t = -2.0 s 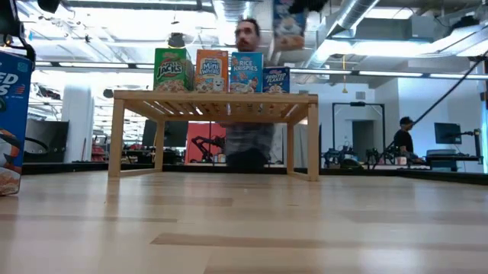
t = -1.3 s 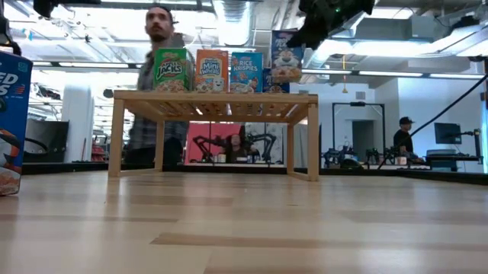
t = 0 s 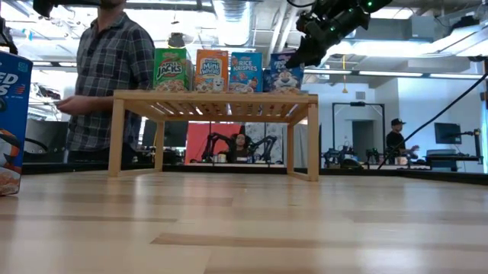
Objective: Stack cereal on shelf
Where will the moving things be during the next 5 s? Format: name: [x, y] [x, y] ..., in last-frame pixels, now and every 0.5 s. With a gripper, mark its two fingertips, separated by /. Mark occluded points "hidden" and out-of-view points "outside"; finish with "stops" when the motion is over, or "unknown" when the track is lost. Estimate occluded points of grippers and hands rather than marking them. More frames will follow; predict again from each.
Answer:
robot's right gripper: [284, 65]/[285, 68] [284, 67]/[285, 70] [285, 68]/[286, 71] [285, 74]/[285, 77] [282, 77]/[282, 80] [278, 74]/[279, 77] [277, 75]/[278, 79] [283, 55]/[284, 62] [304, 15]/[302, 26] outside outside

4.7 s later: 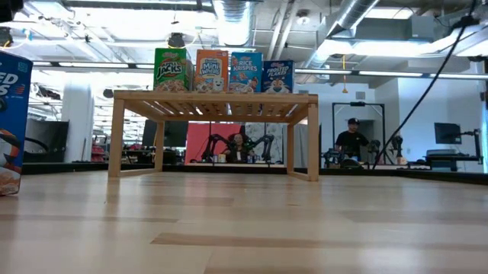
blue Frosted Flakes box: [9, 123] [9, 123] [13, 124] [42, 128] [68, 133] [76, 134] stops
robot's left gripper: outside outside outside outside/[8, 163] [26, 169]/[45, 162] [11, 162]/[32, 164] [17, 159]/[39, 162] [16, 168]/[37, 171] [22, 167]/[43, 170] stops
robot's right gripper: outside outside/[142, 14] outside/[123, 20] outside/[132, 26] [136, 21]/[132, 36] [135, 64]/[128, 76] [145, 69]/[139, 85] [113, 100]/[114, 113] [94, 90]/[95, 104] [89, 116]/[92, 128] [89, 115]/[91, 124]

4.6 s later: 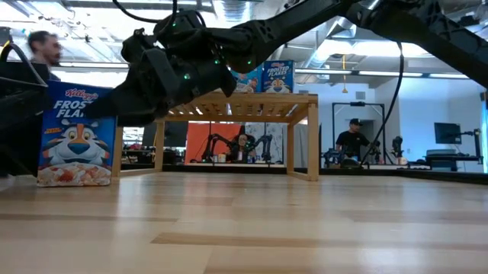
blue Frosted Flakes box: [77, 134] [76, 133] [143, 68] [253, 39] [309, 33] [287, 60] [283, 69] [282, 75] stops
robot's left gripper: [24, 168]/[45, 170] [24, 168]/[45, 170] [25, 167]/[45, 169] [42, 160]/[61, 159] [56, 154]/[77, 151] [83, 126]/[102, 118] [91, 117]/[109, 109] [94, 118]/[112, 110] [95, 117]/[113, 109] [94, 118]/[112, 110] [107, 76]/[121, 61]
robot's right gripper: [88, 111]/[91, 124] [89, 115]/[91, 125] [135, 65]/[135, 79] [253, 2]/[250, 14] [311, 27]/[311, 35] [286, 48]/[286, 54] [283, 58]/[283, 65] [279, 69]/[280, 75] [281, 69]/[282, 77] [289, 59]/[290, 68] [323, 20]/[325, 32]

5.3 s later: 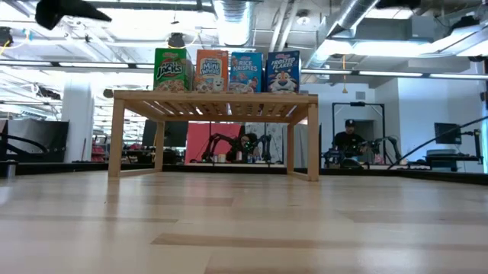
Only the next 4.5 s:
robot's left gripper: [116, 22]/[122, 3] [103, 4]/outside outside [52, 4]/outside [68, 31]/outside [66, 52]/[26, 22] stops
robot's right gripper: outside/[370, 13] outside/[361, 16] [354, 23]/[346, 43] [349, 52]/[344, 69] [342, 84]/[342, 101] [357, 139]/[360, 150] [370, 160]/[373, 167] stops

